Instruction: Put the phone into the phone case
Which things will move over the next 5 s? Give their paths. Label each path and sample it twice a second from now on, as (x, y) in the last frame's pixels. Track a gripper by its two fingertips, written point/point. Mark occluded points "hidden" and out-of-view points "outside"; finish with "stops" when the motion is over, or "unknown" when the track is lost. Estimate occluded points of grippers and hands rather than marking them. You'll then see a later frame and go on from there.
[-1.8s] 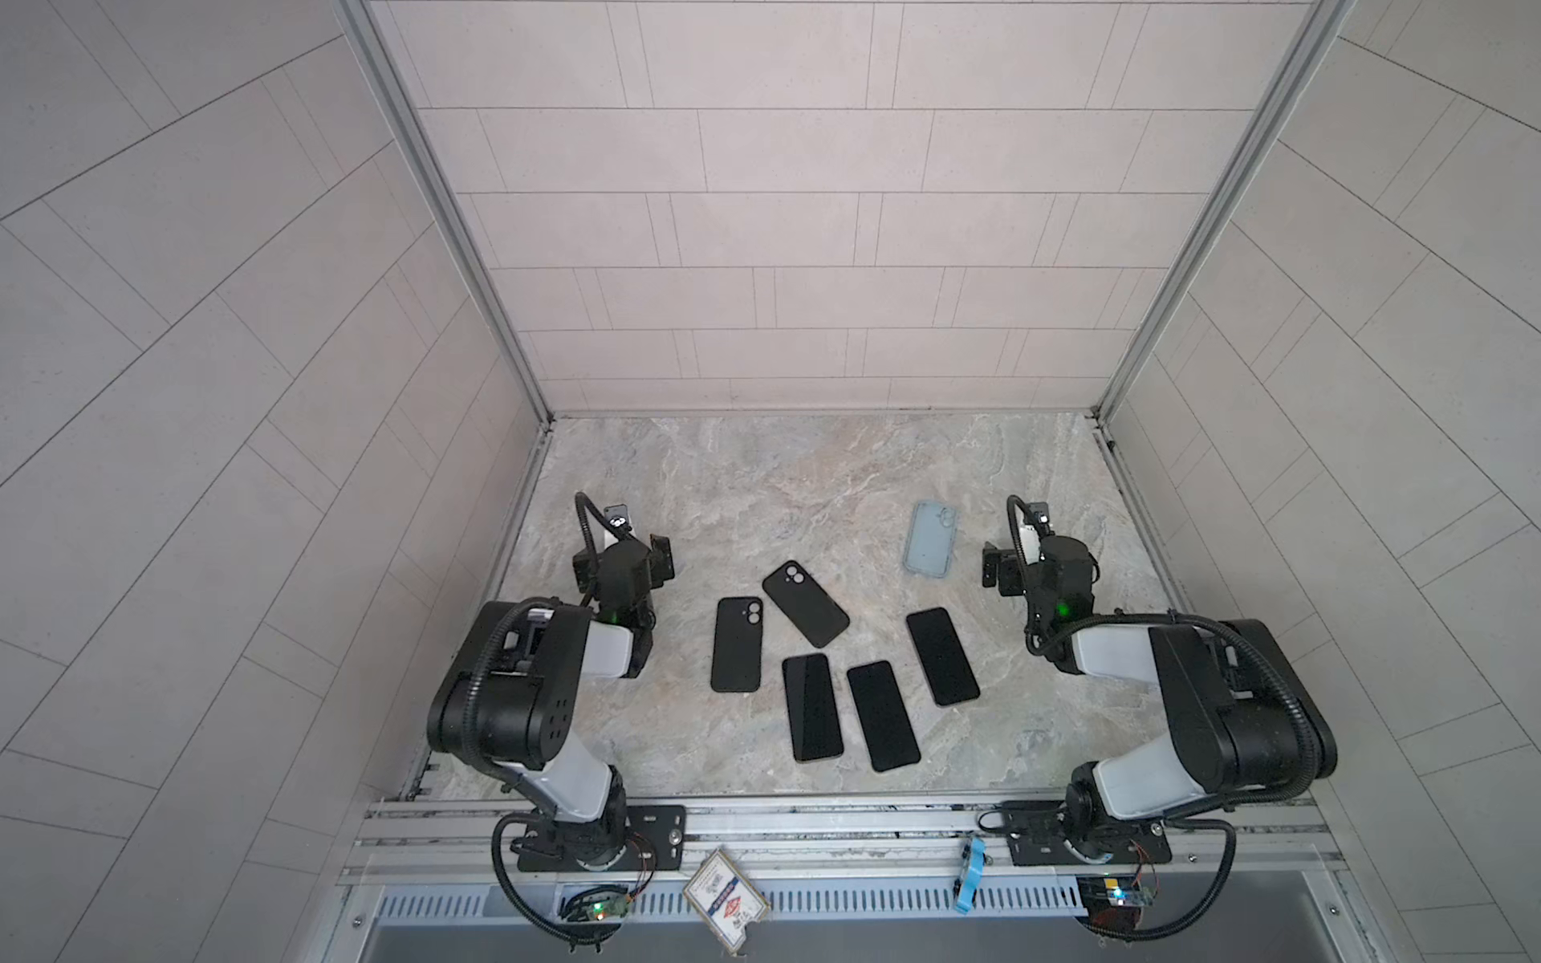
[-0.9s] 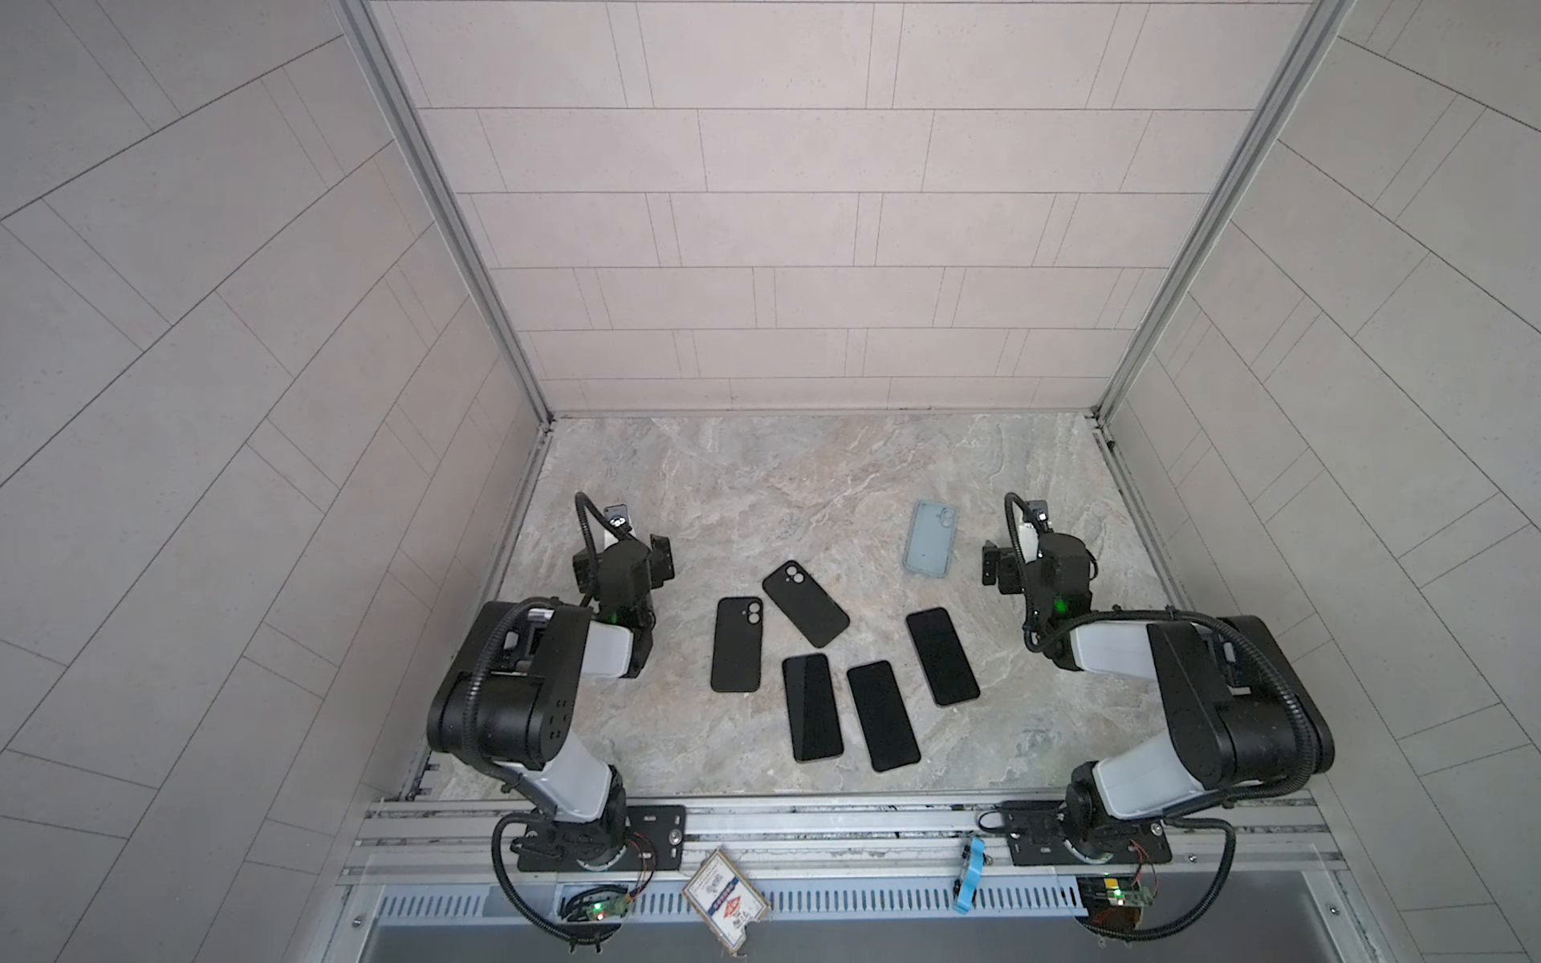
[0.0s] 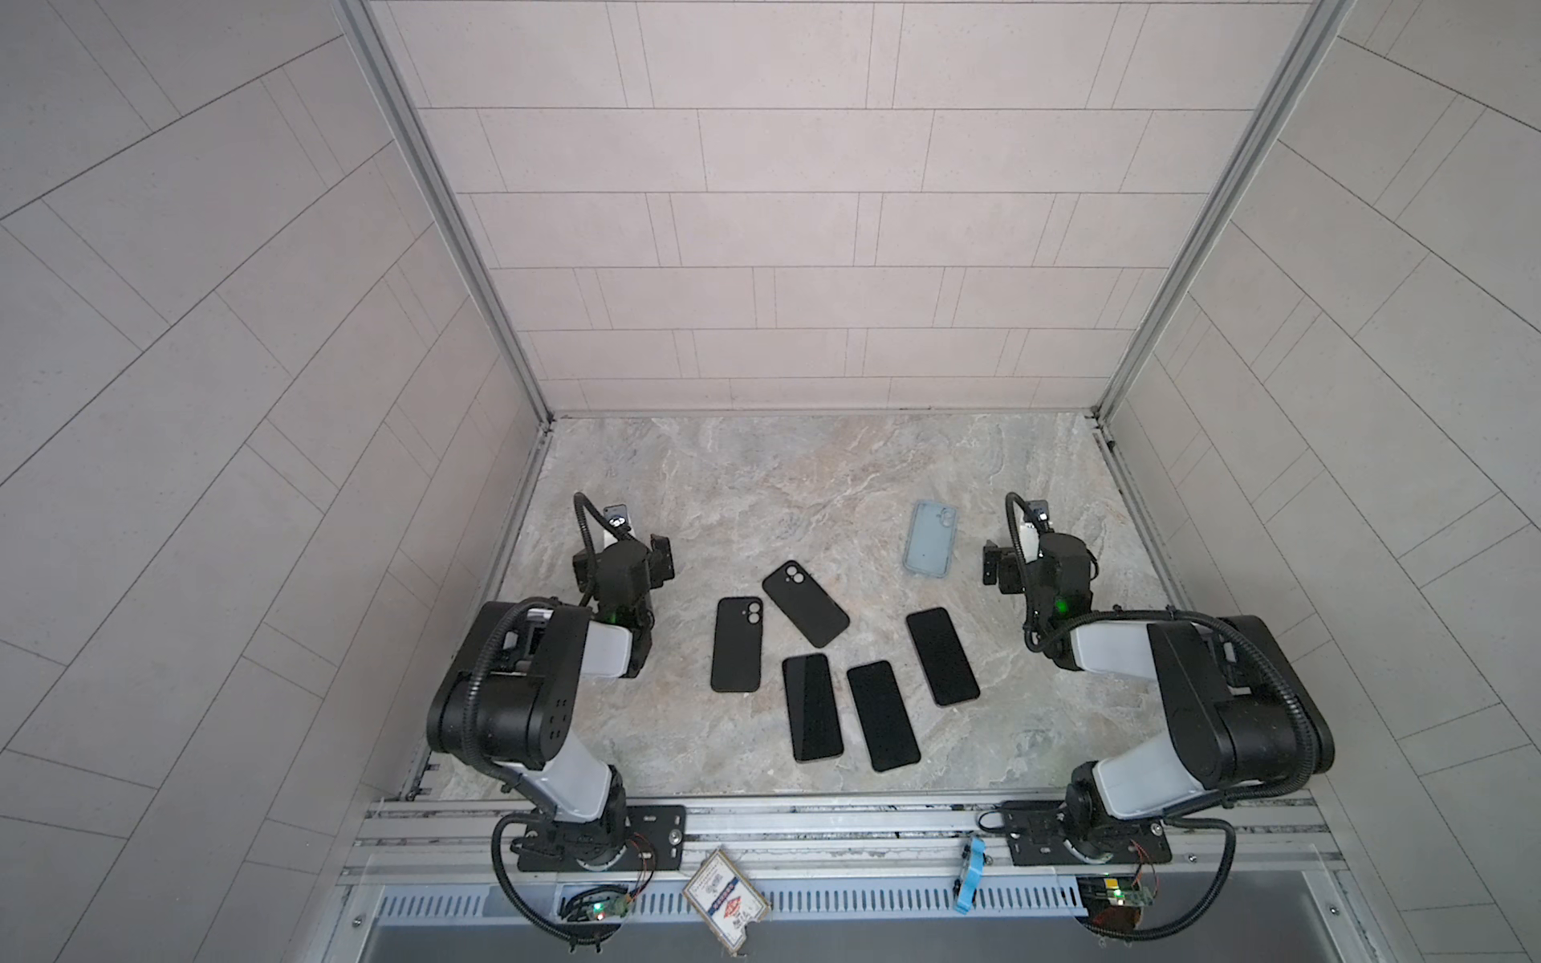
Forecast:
black phone case: (804, 602) (804, 602) (804, 602) (804, 602) (840, 580) (858, 562) (869, 551) stops
left gripper: (583, 559)/(662, 542) (636, 496)/(737, 481) (664, 577)/(737, 572) (681, 621)/(734, 621) (689, 621)/(742, 624) (687, 615)/(731, 624) (697, 612)/(733, 624) (710, 614)/(744, 625) stops
right gripper: (990, 547)/(1076, 556) (1052, 489)/(1139, 489) (906, 568)/(951, 578) (826, 585)/(845, 604) (862, 559)/(879, 578) (841, 604)/(858, 633) (817, 642)/(833, 678) (810, 656)/(824, 692) stops

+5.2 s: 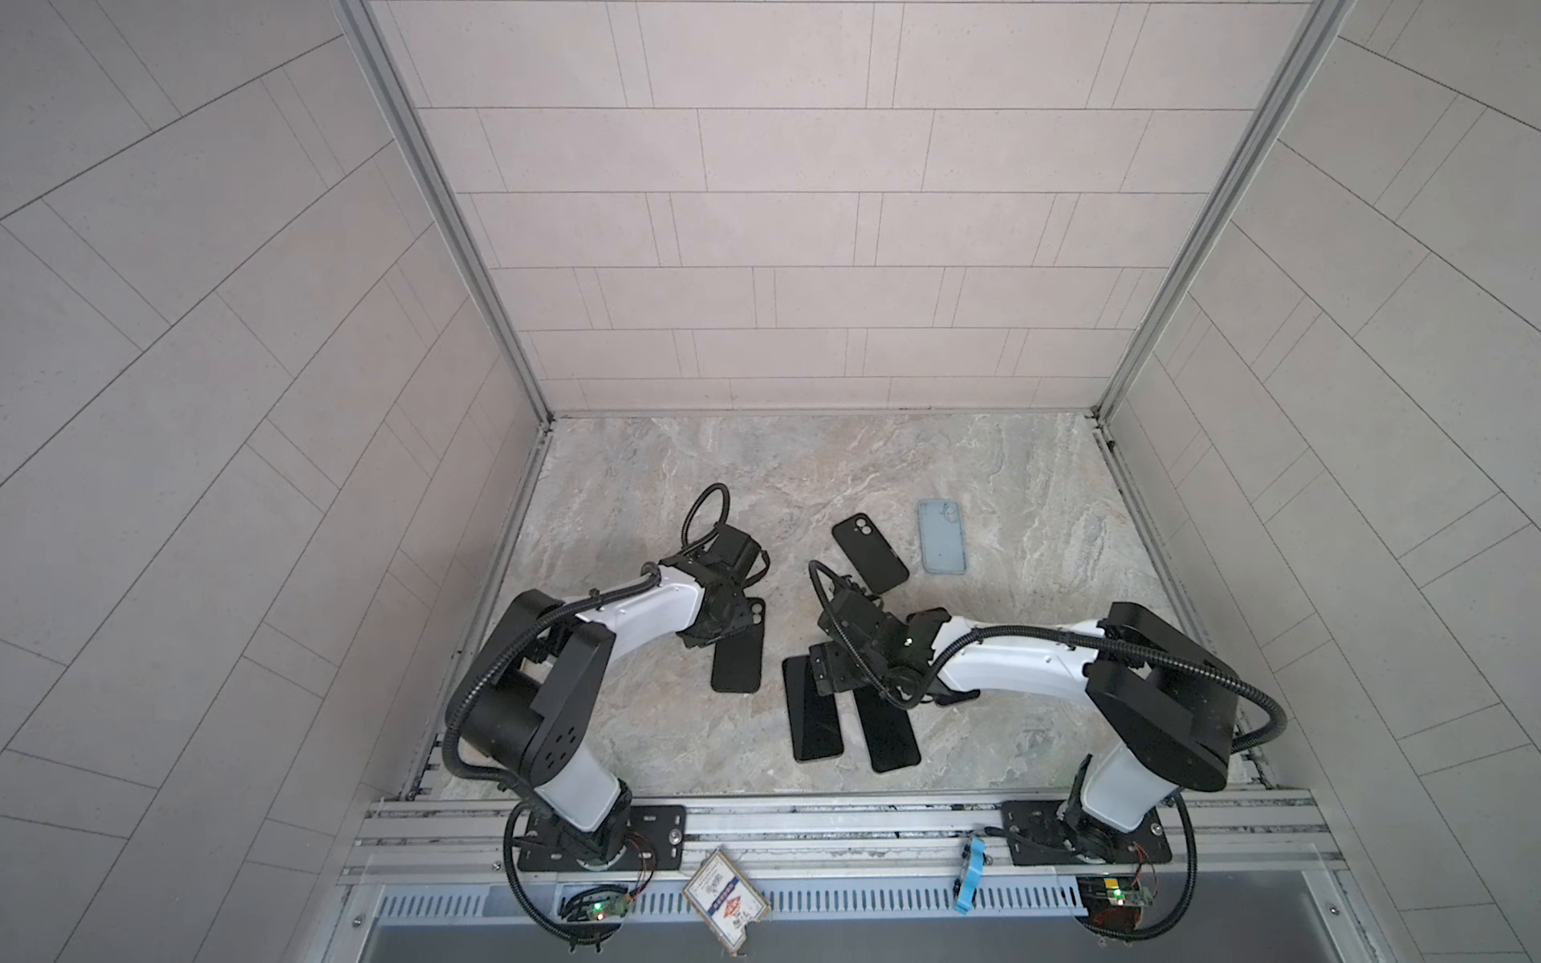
right gripper: (814, 660)/(828, 696) (814, 660)/(828, 696) (812, 661)/(827, 696) (811, 662)/(826, 696) (811, 662)/(826, 696) (803, 682)/(820, 719) (785, 710)/(802, 749) (778, 705)/(797, 744) (766, 691)/(790, 734) (766, 683)/(794, 730) (769, 674)/(799, 724)

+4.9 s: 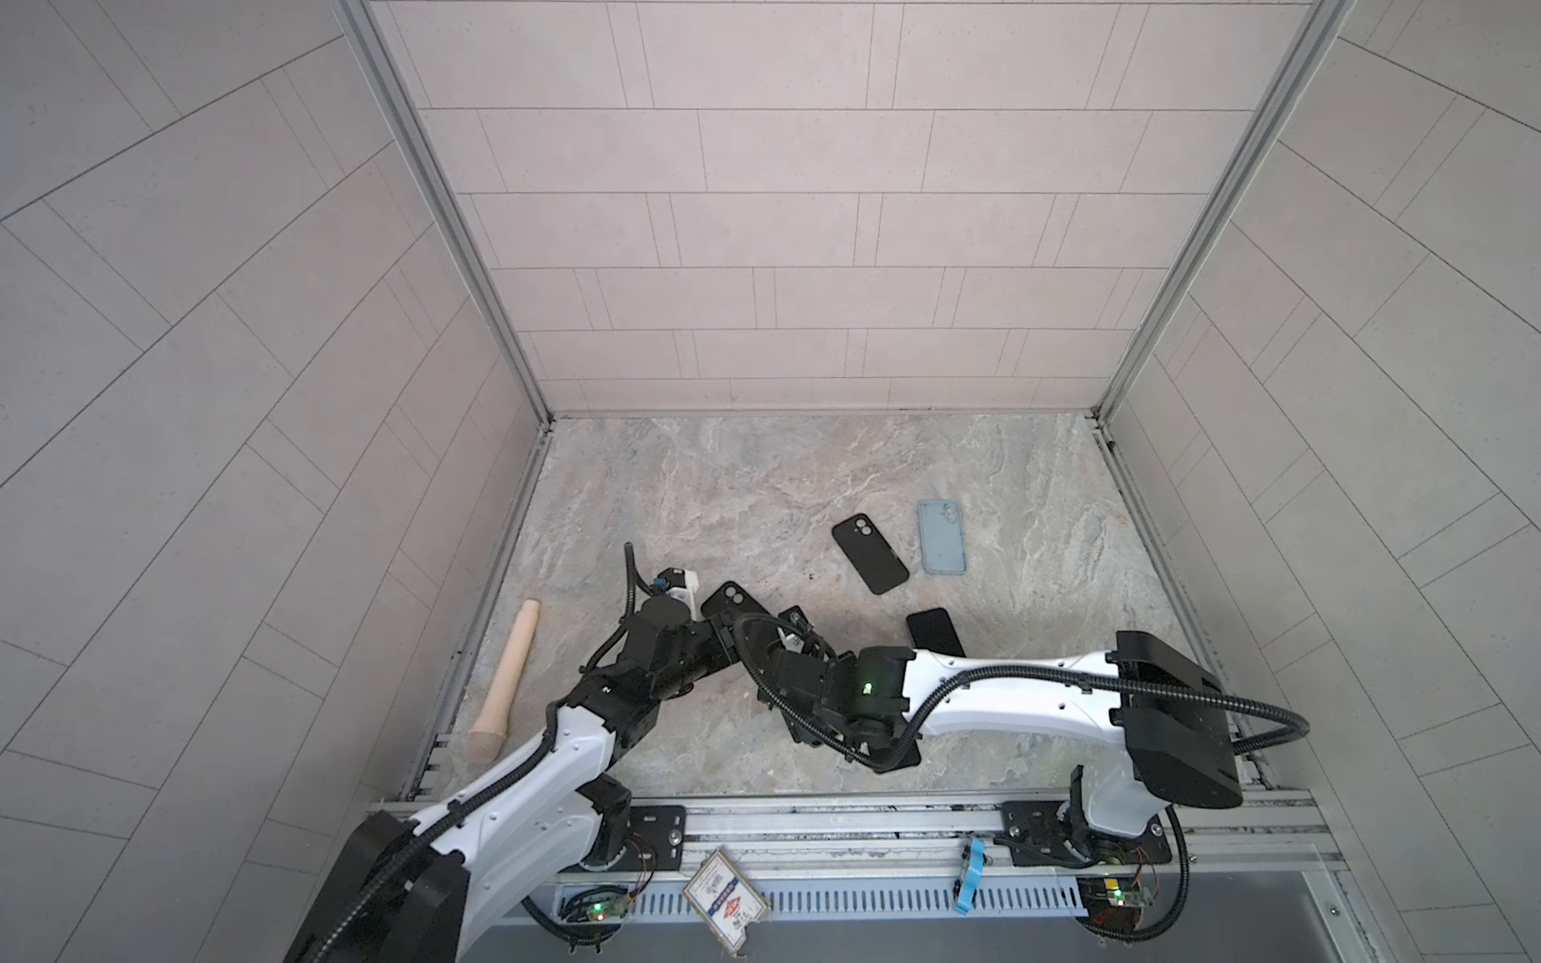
black phone: (804, 686) (804, 670) (810, 659) (814, 657) (795, 655) (790, 652) (783, 656) (780, 657) (782, 648) (781, 628) (770, 605)
left gripper: (717, 619)/(737, 640) (736, 613)/(751, 638) (749, 610)/(765, 636) (758, 609)/(775, 636) (751, 609)/(766, 633) (749, 609)/(761, 631) (742, 611)/(754, 634) (739, 612)/(751, 636) (737, 604)/(750, 626) (731, 592)/(745, 607) (722, 580)/(732, 589)
right gripper: (766, 677)/(797, 727) (782, 664)/(809, 711) (789, 656)/(815, 700) (792, 655)/(819, 698) (816, 636)/(833, 674) (824, 542)/(838, 578) (777, 555)/(805, 593) (757, 558)/(789, 597) (788, 580)/(816, 615) (824, 616)/(843, 640) (811, 613)/(820, 628)

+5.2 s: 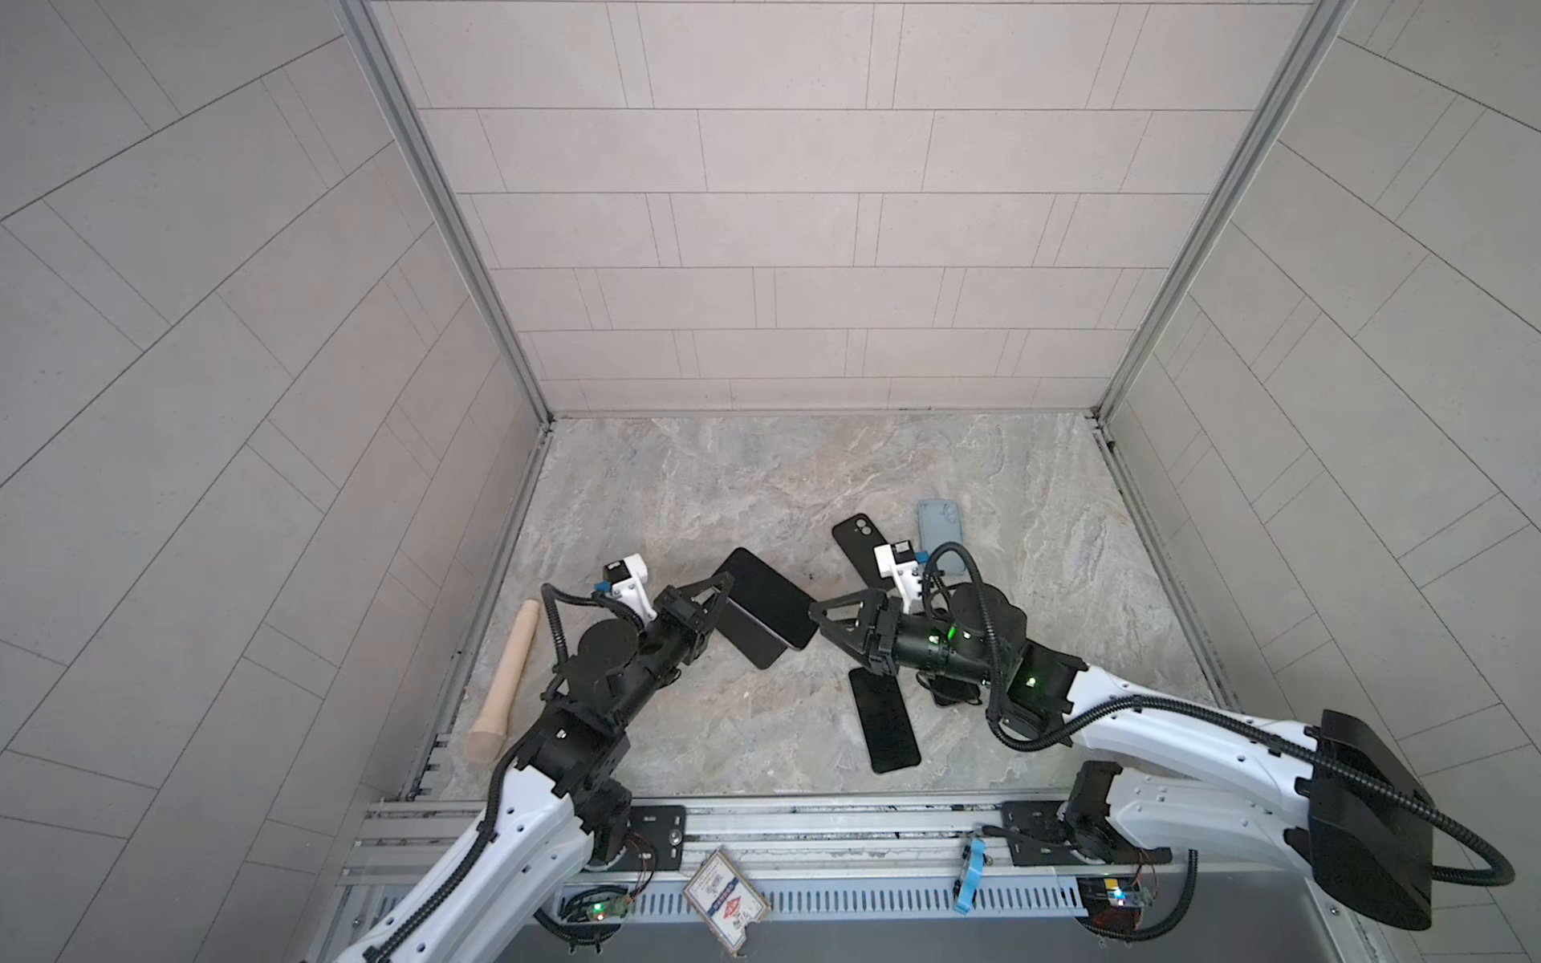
black phone: (768, 599) (768, 580) (768, 578) (768, 578) (785, 572) (847, 576) (930, 590) (941, 602) (939, 606) (906, 612) (869, 608)
left gripper: (720, 575)/(730, 585) (715, 563)/(725, 571) (715, 561)/(725, 568) (715, 561)/(725, 568) (718, 558)/(726, 568) (716, 569)/(731, 576) (709, 590)/(738, 590) (704, 599)/(735, 592) (703, 598)/(736, 590) (711, 599)/(737, 592) (726, 615)/(748, 621)
right gripper: (811, 607)/(821, 624) (807, 599)/(814, 614) (802, 595)/(807, 607) (799, 592)/(804, 602) (819, 584)/(825, 597) (879, 591)/(884, 604) (955, 608)/(956, 620) (965, 619)/(967, 631) (965, 623)/(966, 633) (937, 624)/(939, 635) (891, 608)/(895, 622)

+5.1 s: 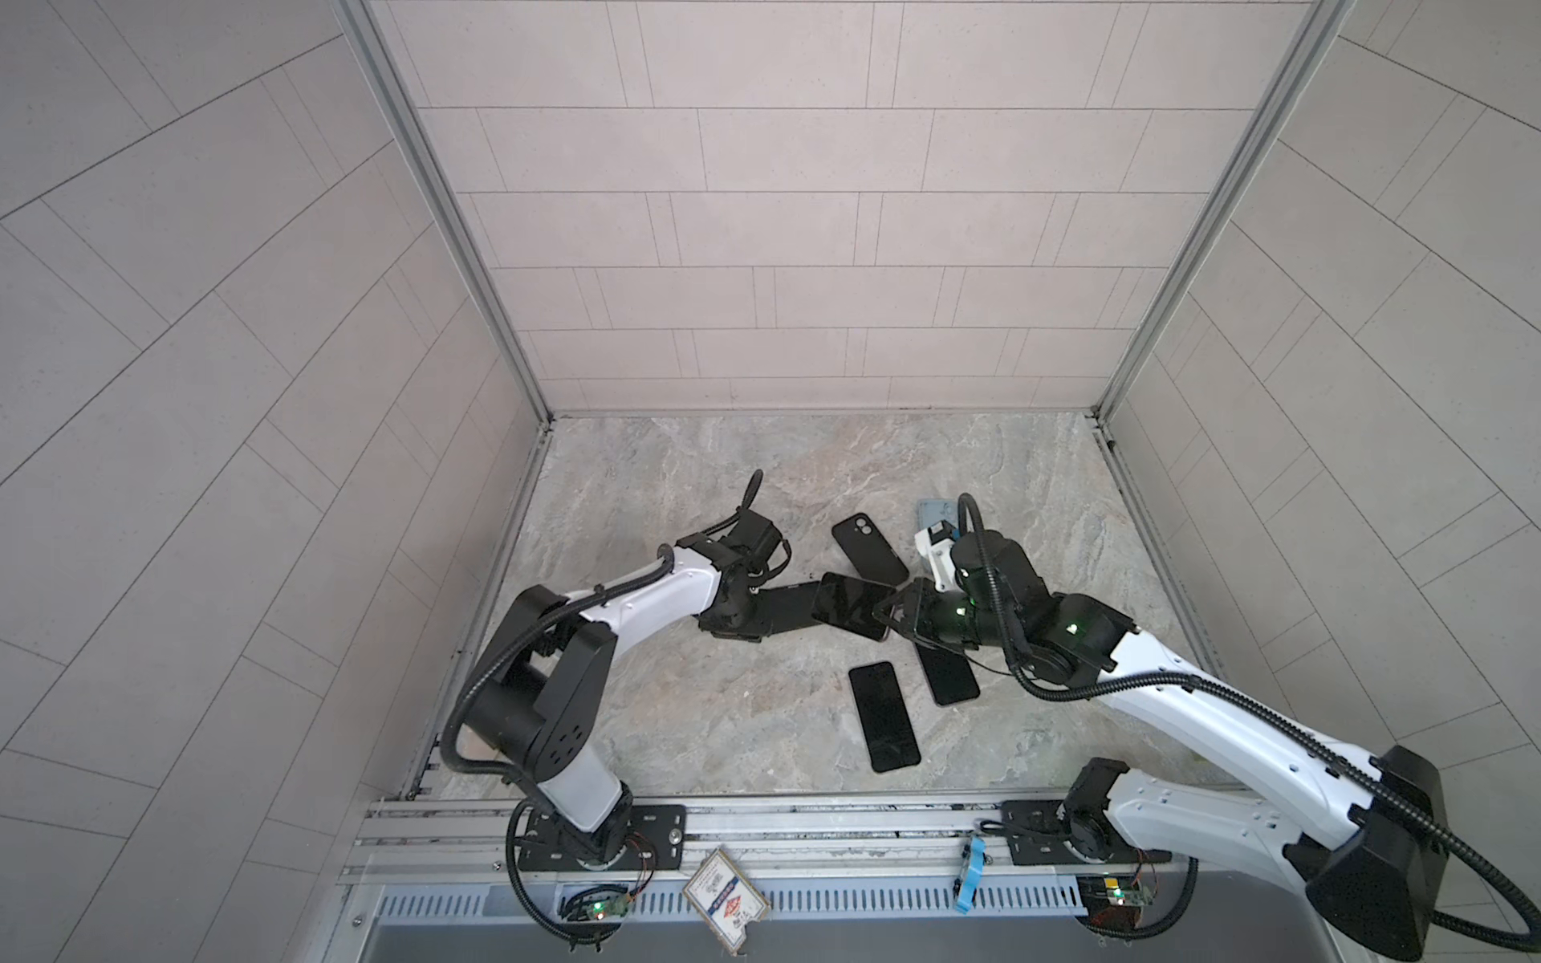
black phone: (862, 607) (824, 580) (801, 609) (787, 596) (785, 594) (795, 614) (803, 632) (791, 636) stops
black phone case: (775, 612) (783, 609) (783, 612) (783, 610) (781, 607) (790, 624) (798, 642) stops
left gripper: (730, 619)/(751, 628) (732, 607)/(751, 626) (734, 605)/(746, 629) (729, 603)/(743, 625) (729, 590)/(742, 616) (724, 580)/(742, 604) (726, 591)/(747, 615) (725, 599)/(747, 623) (725, 609)/(743, 631) (728, 617)/(744, 636) (732, 624)/(746, 640)
right gripper: (881, 604)/(886, 619) (843, 566)/(850, 583) (830, 586)/(840, 602) (819, 570)/(828, 588) (818, 570)/(828, 589) (823, 590)/(832, 609) (827, 612)/(837, 631) (819, 611)/(828, 630) (816, 613)/(826, 632) (821, 619)/(829, 639) (826, 626)/(833, 645)

